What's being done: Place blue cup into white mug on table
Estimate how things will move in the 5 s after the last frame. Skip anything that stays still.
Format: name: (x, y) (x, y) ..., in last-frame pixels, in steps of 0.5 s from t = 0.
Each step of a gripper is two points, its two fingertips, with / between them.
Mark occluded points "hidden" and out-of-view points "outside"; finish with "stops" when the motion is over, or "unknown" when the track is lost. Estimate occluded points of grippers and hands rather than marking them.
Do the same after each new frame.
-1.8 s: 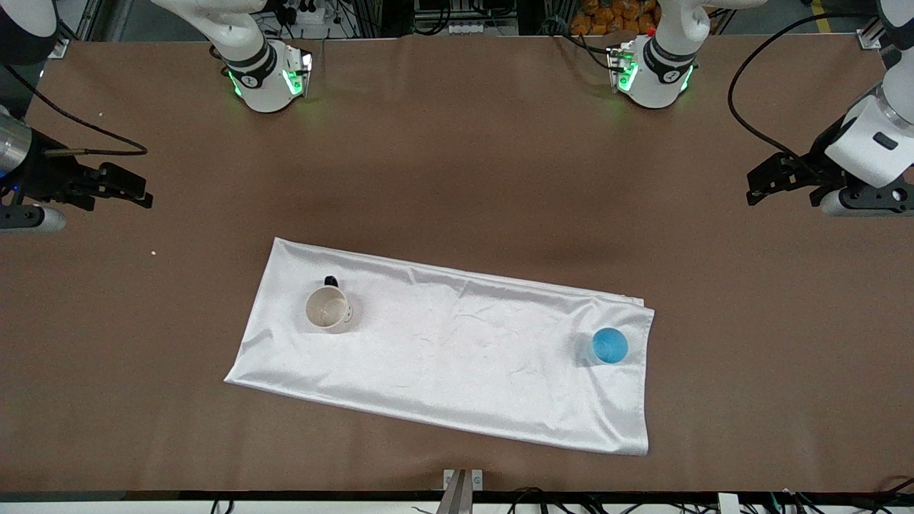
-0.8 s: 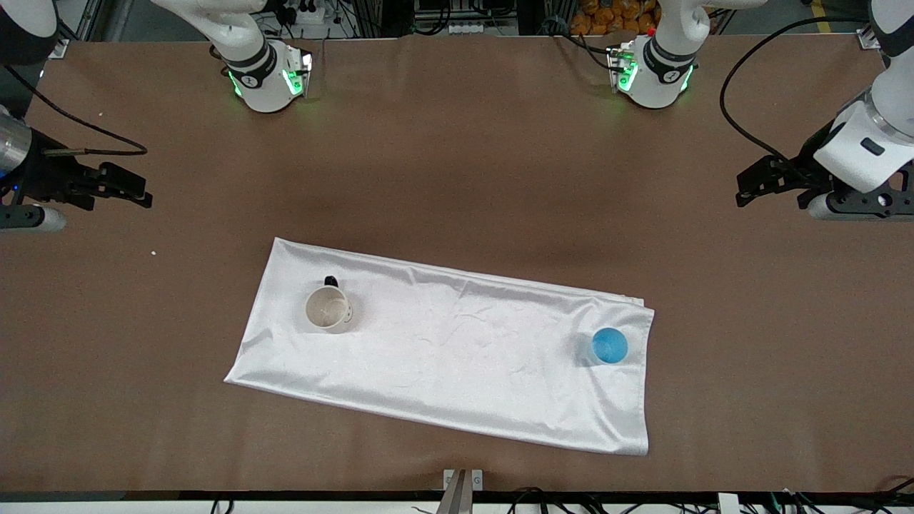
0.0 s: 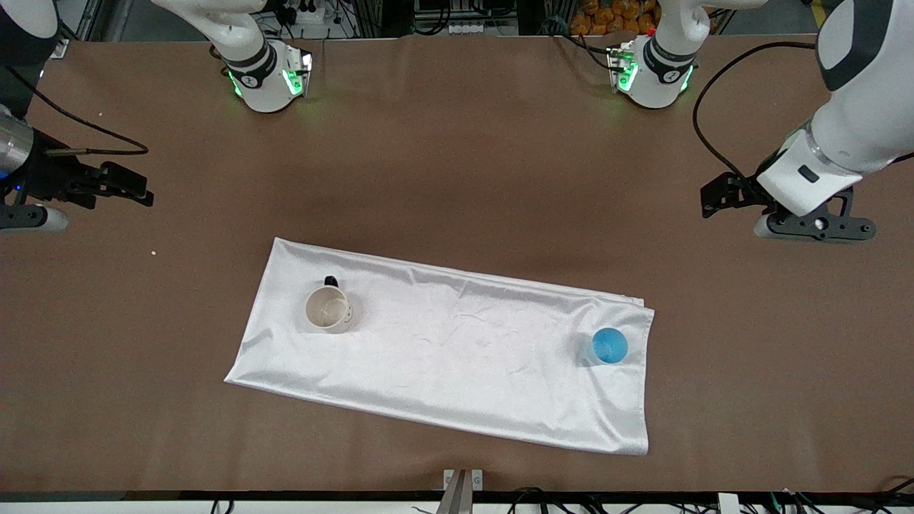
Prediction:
white mug: (328, 307) (328, 307) (328, 307) (328, 307) (328, 307) (328, 307) (328, 307) (329, 310) (330, 311) (355, 288) (392, 256)
robot's left gripper: (705, 214)/(761, 218) (665, 247)/(717, 254) (631, 278)/(680, 287) (607, 302)/(653, 312) (591, 320)/(633, 332) (575, 331)/(617, 344) (566, 335)/(606, 349) (566, 337)/(605, 352) (573, 340)/(594, 349) (582, 344)/(584, 345) (587, 340)/(589, 341)
robot's right gripper: (97, 203)/(150, 201) (102, 205)/(154, 203) (156, 233)/(205, 228) (233, 250)/(277, 240) (272, 260)/(313, 253) (311, 276)/(348, 272) (315, 288)/(351, 284) (324, 294)/(342, 291) (333, 294)/(336, 293) (353, 271)/(356, 271) (417, 225)/(420, 226)

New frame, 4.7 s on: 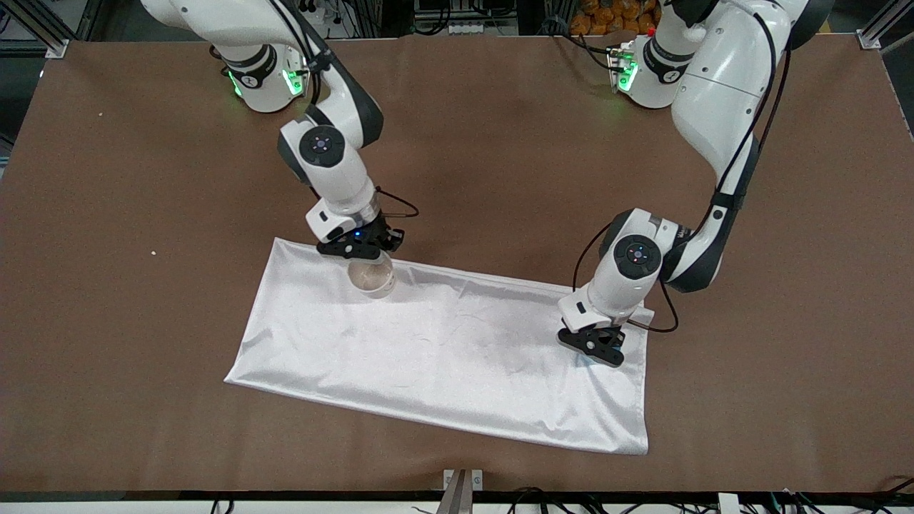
white mug: (371, 274) (405, 244) (428, 224) (433, 219) (439, 215) stops
robot's left gripper: (582, 343)/(584, 343) (594, 339)/(596, 340) (614, 327)/(616, 328) (631, 284)/(634, 285) (592, 246)/(594, 247) (557, 228)/(559, 228) (524, 220)/(526, 220) (473, 214)/(476, 214) (437, 200)/(440, 200) (429, 195)/(431, 195) (430, 197)/(432, 197)
robot's right gripper: (381, 253)/(385, 253) (426, 215)/(430, 216) (438, 202)/(441, 202) (449, 192)/(453, 192) (439, 187)/(463, 194) (424, 189)/(460, 201) (325, 248)/(366, 257) (212, 272)/(260, 274) (110, 261)/(162, 261) (97, 243)/(152, 243) (75, 214)/(134, 214)

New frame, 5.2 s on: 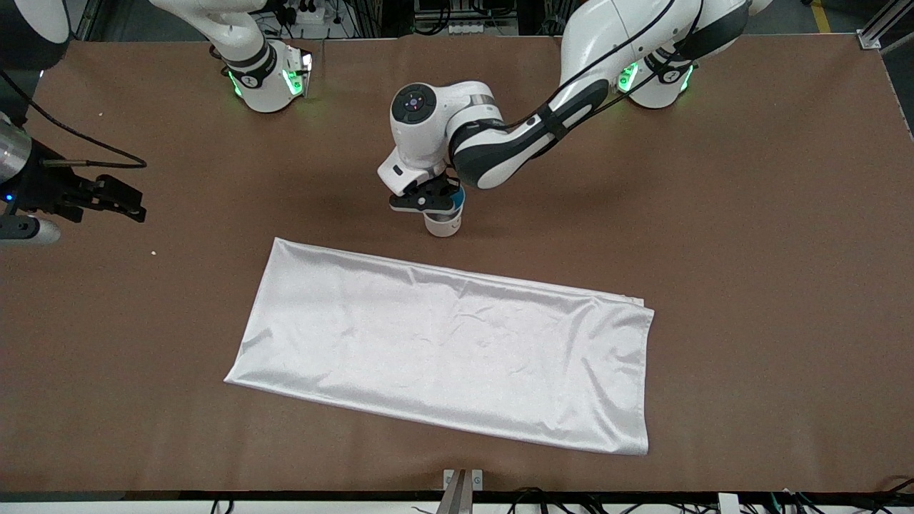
robot's left gripper: (430, 199)/(432, 199) (421, 200)/(440, 201) (410, 202)/(449, 204) (430, 217)/(474, 217) (510, 223)/(561, 219) (603, 230)/(653, 216) (672, 219)/(722, 201) (734, 211)/(787, 200) (751, 211)/(803, 202) (737, 191)/(790, 184) (747, 168)/(804, 164)
robot's right gripper: (84, 217)/(142, 217) (107, 232)/(161, 231) (123, 240)/(175, 240) (131, 238)/(181, 238) (131, 234)/(182, 234) (112, 226)/(165, 226) (91, 221)/(148, 221) (92, 221)/(148, 221) (74, 200)/(134, 200) stops

